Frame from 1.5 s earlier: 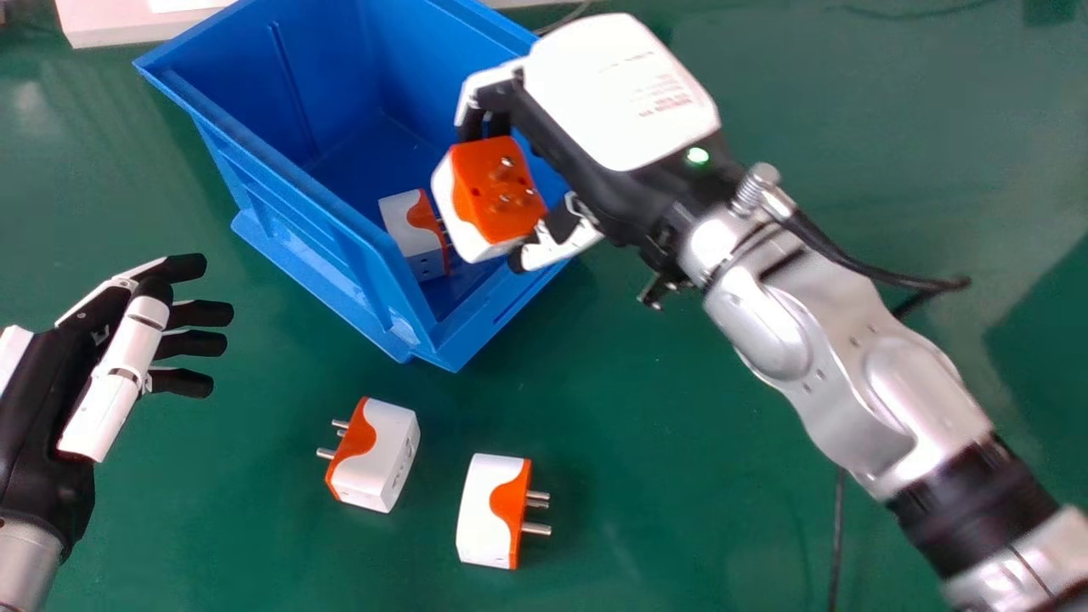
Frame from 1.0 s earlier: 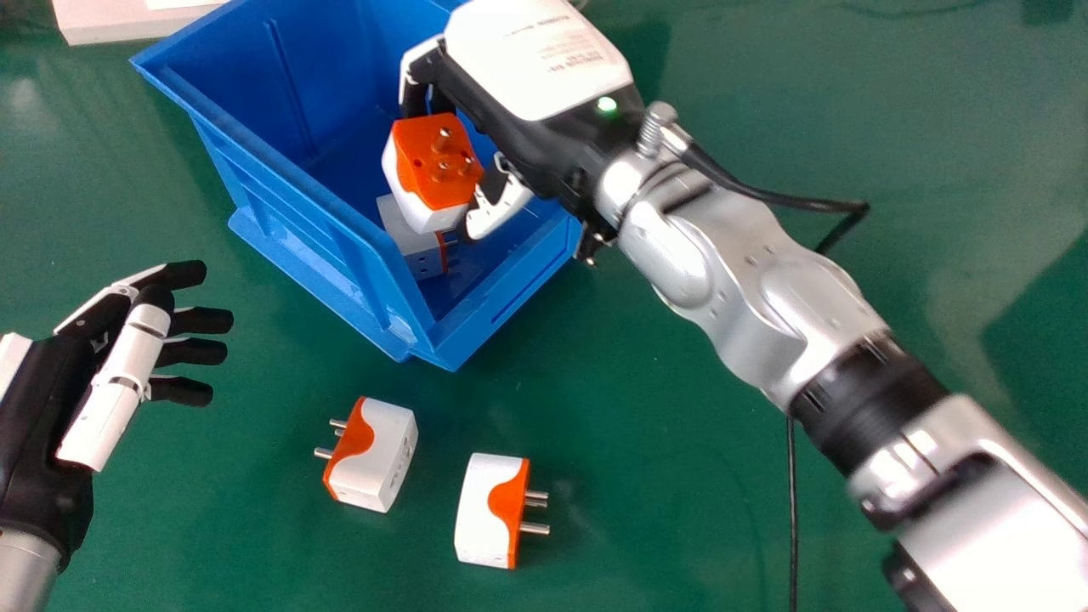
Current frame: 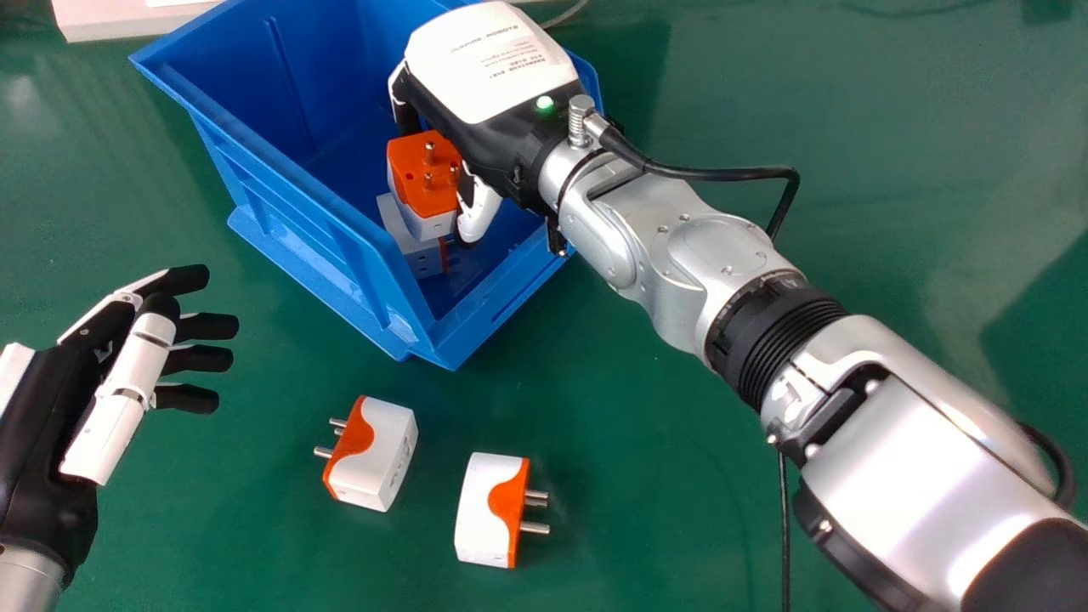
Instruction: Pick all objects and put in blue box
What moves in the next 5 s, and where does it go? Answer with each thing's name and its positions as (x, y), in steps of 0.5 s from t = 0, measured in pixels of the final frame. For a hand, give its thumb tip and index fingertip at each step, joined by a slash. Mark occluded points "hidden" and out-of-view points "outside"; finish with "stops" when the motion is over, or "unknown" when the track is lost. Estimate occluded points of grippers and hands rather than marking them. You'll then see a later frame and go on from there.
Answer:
white and orange plug adapter: (427, 185) (423, 192) (420, 198) (441, 202) (478, 205) (505, 206) stops
blue plastic bin: (379, 165) (379, 165) (379, 165) (382, 164) (386, 162) (403, 156) (400, 165) stops
left robot hand: (163, 299)/(204, 275) (166, 295)/(209, 272) (169, 291)/(214, 268) (170, 285)/(216, 264) (171, 279)/(217, 260) (172, 277)/(216, 258) (173, 270)/(216, 253) (177, 264)/(219, 248) (182, 274)/(222, 260) stops
right robot hand: (461, 240)/(405, 129) (452, 240)/(400, 122) (444, 240)/(395, 115) (440, 240)/(391, 86) (440, 241)/(387, 43) (462, 228)/(432, 0) (501, 258)/(566, 0) (552, 360)/(685, 80) (542, 490)/(658, 256) (509, 575)/(601, 355) (476, 597)/(539, 387)

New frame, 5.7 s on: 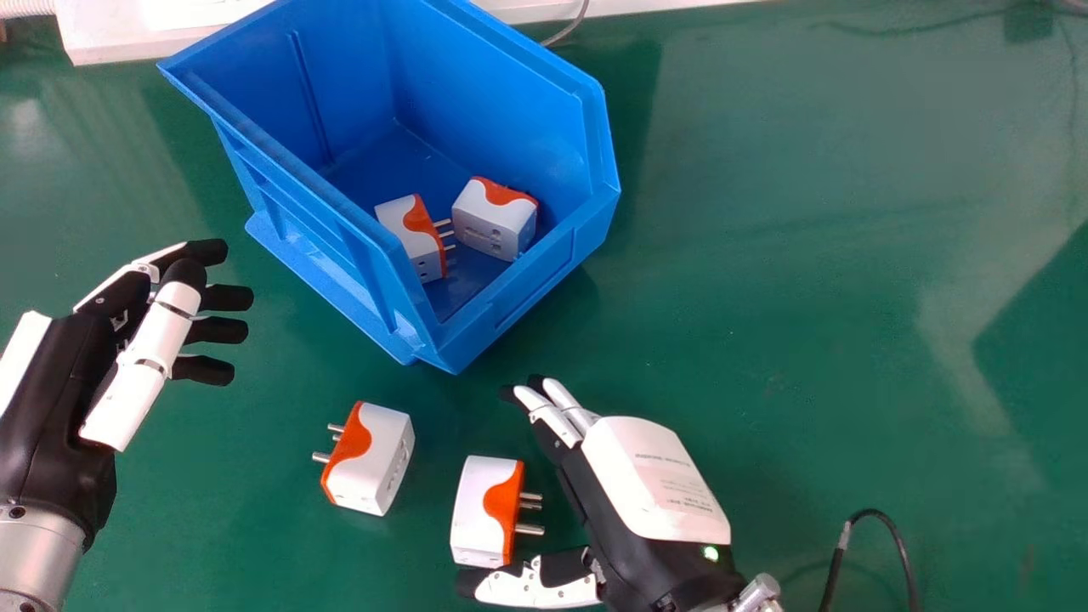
white and orange plug adapter: (495, 512) (495, 512) (495, 512) (495, 512) (495, 514) (498, 524) (501, 534) (515, 510) (528, 487) (553, 431) (563, 343)
left robot hand: (187, 265)/(223, 250) (185, 260)/(221, 247) (184, 260)/(219, 247) (184, 260)/(219, 247) (183, 261)/(219, 247) (183, 257)/(219, 242) (182, 253)/(219, 236) (176, 252)/(214, 235) stops
right robot hand: (461, 581)/(507, 393) (454, 598)/(493, 405) (464, 602)/(483, 419) (463, 602)/(469, 433) (465, 598)/(461, 454) (461, 598)/(455, 473) (457, 598)/(449, 491) (467, 574)/(470, 468) (477, 549)/(491, 445) (494, 490)/(522, 381) (501, 403)/(531, 289)

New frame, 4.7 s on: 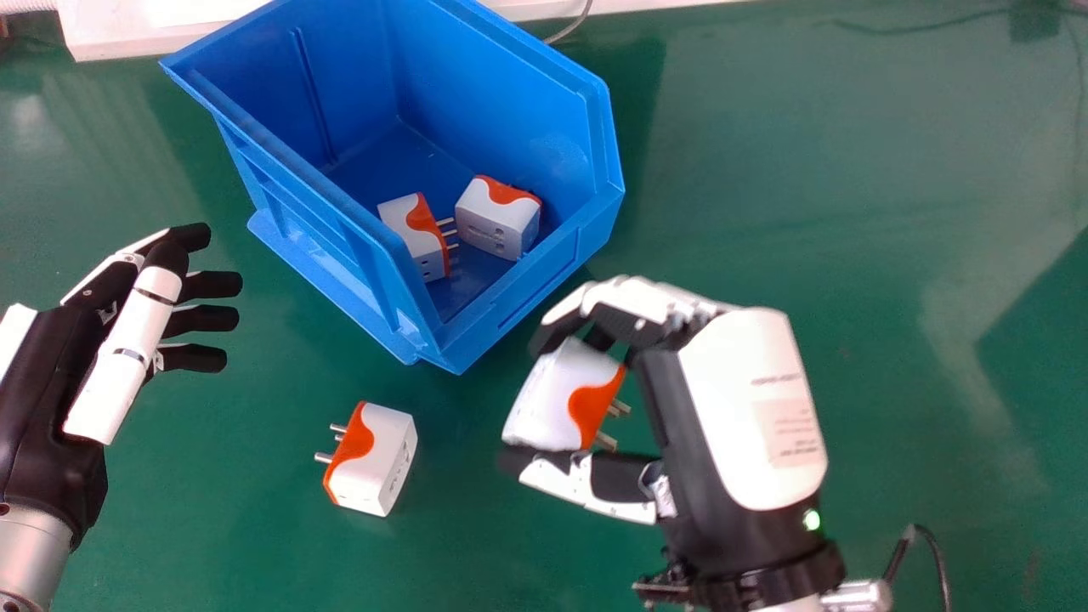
white and orange plug adapter: (566, 400) (561, 305) (537, 212) (497, 153) (484, 159) (485, 191) (482, 232) (474, 260) (459, 261) stops
left robot hand: (168, 250)/(207, 233) (173, 256)/(211, 241) (174, 273)/(212, 257) (171, 301)/(209, 281) (168, 319)/(208, 297) (167, 332)/(209, 308) (167, 333)/(210, 310) (168, 319)/(212, 297) (175, 308)/(215, 287) (177, 302)/(216, 283) (177, 298)/(217, 279)
right robot hand: (503, 457)/(537, 345) (499, 367)/(528, 252) (477, 277)/(498, 161) (446, 216)/(452, 107) (446, 214)/(436, 114) (447, 238)/(437, 146) (456, 249)/(439, 136) (440, 243)/(432, 53) (447, 190)/(467, 7) (480, 253)/(489, 46) (516, 348)/(505, 104)

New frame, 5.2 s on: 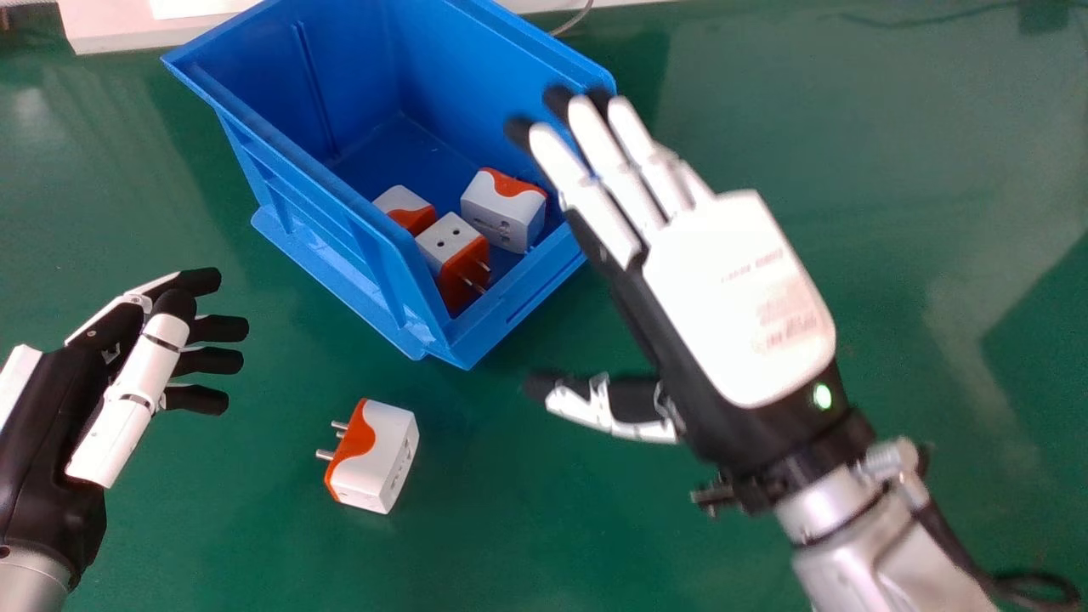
left robot hand: (177, 296)/(218, 277) (179, 291)/(219, 272) (172, 289)/(212, 270) (167, 294)/(207, 275) (168, 293)/(206, 275) (173, 289)/(210, 270) (181, 283)/(216, 263) (192, 281)/(226, 261) (202, 282)/(235, 263) (207, 282)/(239, 264) (222, 276)/(249, 255)
right robot hand: (530, 386)/(512, 127) (524, 532)/(491, 291) (464, 598)/(396, 403) (439, 581)/(333, 422) (398, 530)/(281, 408) (410, 525)/(276, 435) (440, 532)/(295, 451) (464, 516)/(314, 440) (458, 504)/(307, 426) (444, 503)/(296, 423) (439, 514)/(302, 437)

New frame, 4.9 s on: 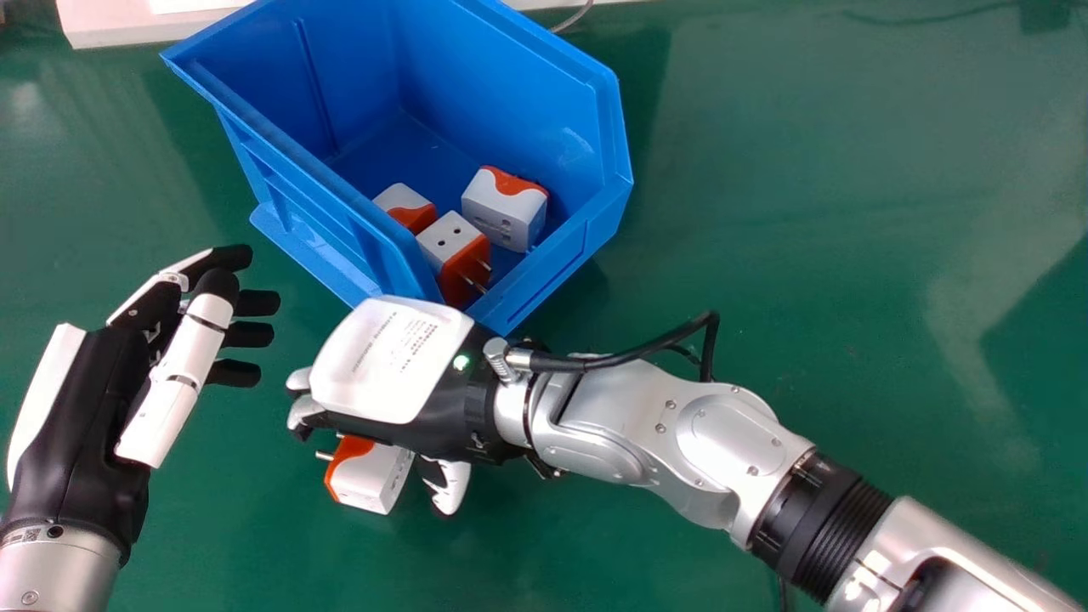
white and orange plug adapter: (369, 456) (369, 456) (369, 456) (369, 456) (369, 456) (369, 456) (369, 456) (369, 461) (381, 470) (387, 474) (390, 468)
left robot hand: (221, 275)/(248, 255) (228, 277)/(252, 253) (236, 282)/(258, 260) (249, 280)/(267, 258) (258, 279)/(273, 257) (260, 279)/(275, 258) (260, 286)/(275, 266) (258, 294)/(275, 275) (256, 303)/(272, 281) (255, 309)/(271, 285) (247, 306)/(264, 283)
right robot hand: (439, 513)/(299, 435) (439, 517)/(315, 445) (418, 508)/(306, 427) (417, 505)/(307, 428) (413, 507)/(309, 431) (406, 517)/(312, 436) (403, 518)/(313, 438) (400, 517)/(311, 443) (413, 520)/(327, 455) (419, 522)/(337, 461) (418, 518)/(341, 450)

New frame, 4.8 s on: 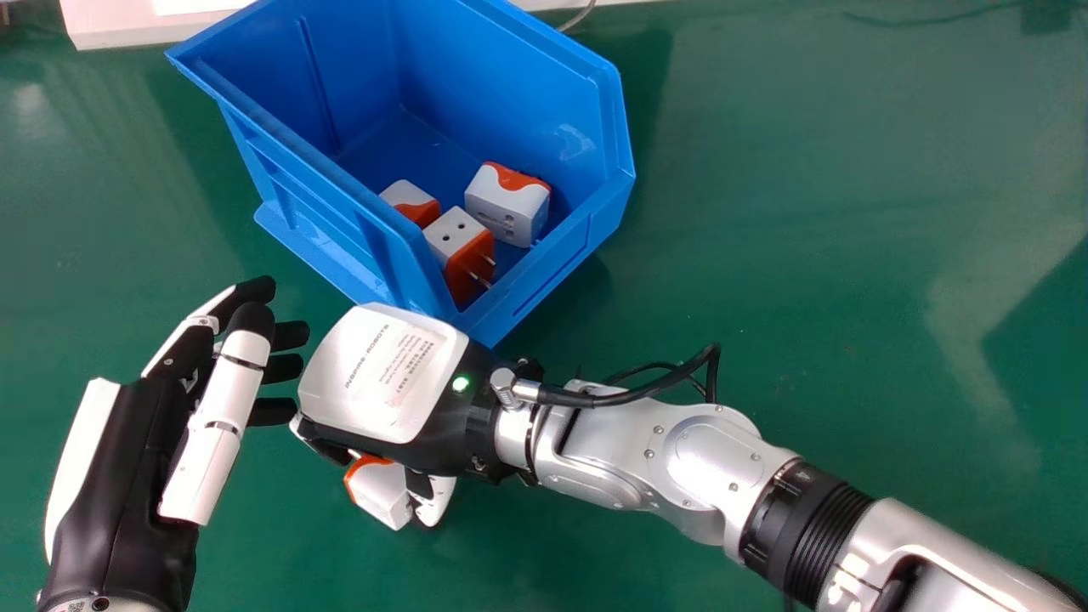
white and orange plug adapter: (388, 474) (394, 459) (401, 444) (421, 424) (492, 387) (547, 291) (545, 185) (471, 146) (432, 141) (444, 140) (457, 140)
left robot hand: (255, 309)/(272, 286) (236, 300)/(253, 280) (217, 291)/(234, 273) (201, 283)/(218, 267) (197, 278)/(212, 260) (197, 278)/(211, 259) (199, 284)/(212, 265) stops
right robot hand: (420, 522)/(340, 461) (416, 512)/(342, 434) (411, 502)/(345, 407) (421, 487)/(363, 380) (487, 451)/(446, 348) (539, 354)/(510, 252) (535, 247)/(511, 147) (466, 204)/(435, 109) (438, 198)/(394, 102) (455, 199)/(407, 94) (471, 200)/(419, 87)

